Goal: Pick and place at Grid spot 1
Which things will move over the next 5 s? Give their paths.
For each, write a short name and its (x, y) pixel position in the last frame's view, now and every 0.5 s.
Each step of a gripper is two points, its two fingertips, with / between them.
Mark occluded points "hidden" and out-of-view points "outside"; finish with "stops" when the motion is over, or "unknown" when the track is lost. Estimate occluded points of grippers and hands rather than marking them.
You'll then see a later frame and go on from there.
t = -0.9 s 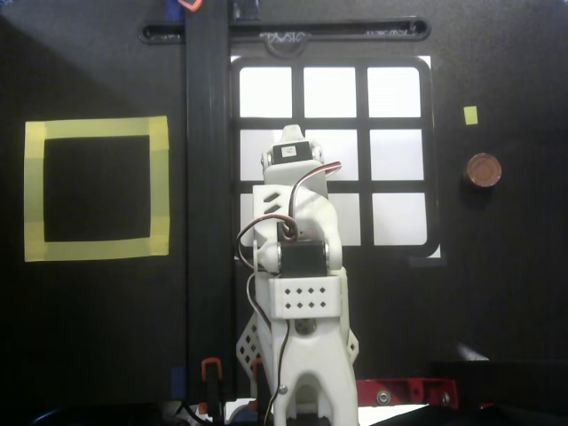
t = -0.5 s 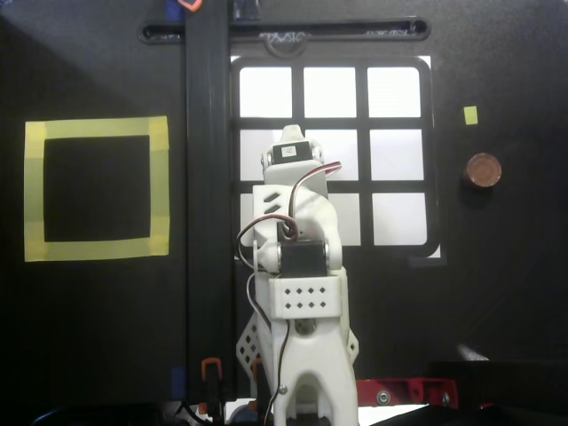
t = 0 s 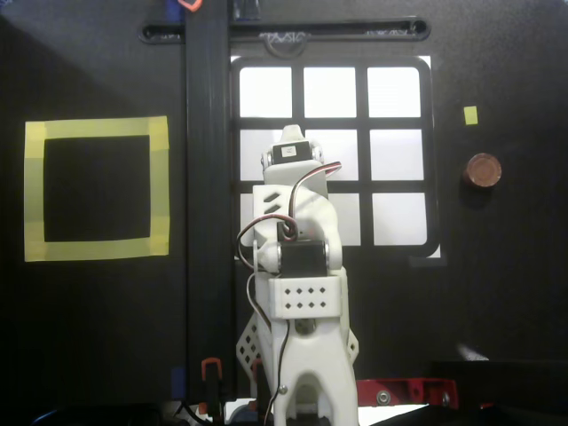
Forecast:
white robot gripper: (292, 127)/(293, 137) (292, 127)/(293, 137) (300, 127)/(300, 137) (334, 35)/(333, 46) (363, 38)/(360, 50) (489, 120)/(474, 140) (509, 142)/(488, 166) (504, 150)/(477, 177) (497, 157)/(473, 181) (499, 155)/(477, 177) (512, 148)/(489, 170)

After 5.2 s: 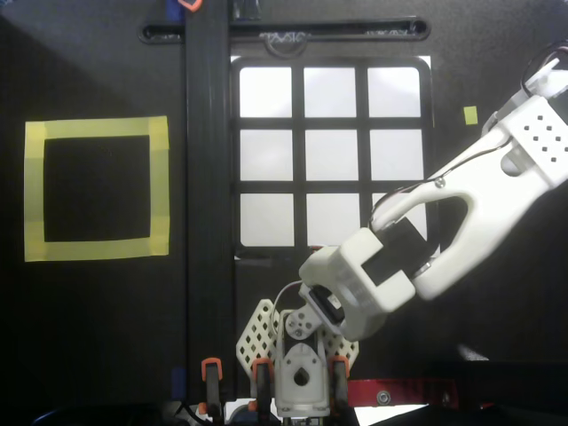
white robot gripper: (519, 145)/(495, 168) (397, 53)/(385, 85) (349, 53)/(343, 86) (301, 53)/(301, 86) (270, 69)/(273, 100) (269, 61)/(273, 102) (294, 52)/(296, 94) (319, 43)/(318, 85) (322, 31)/(321, 51) (325, 24)/(324, 36) (313, 77)/(312, 89)

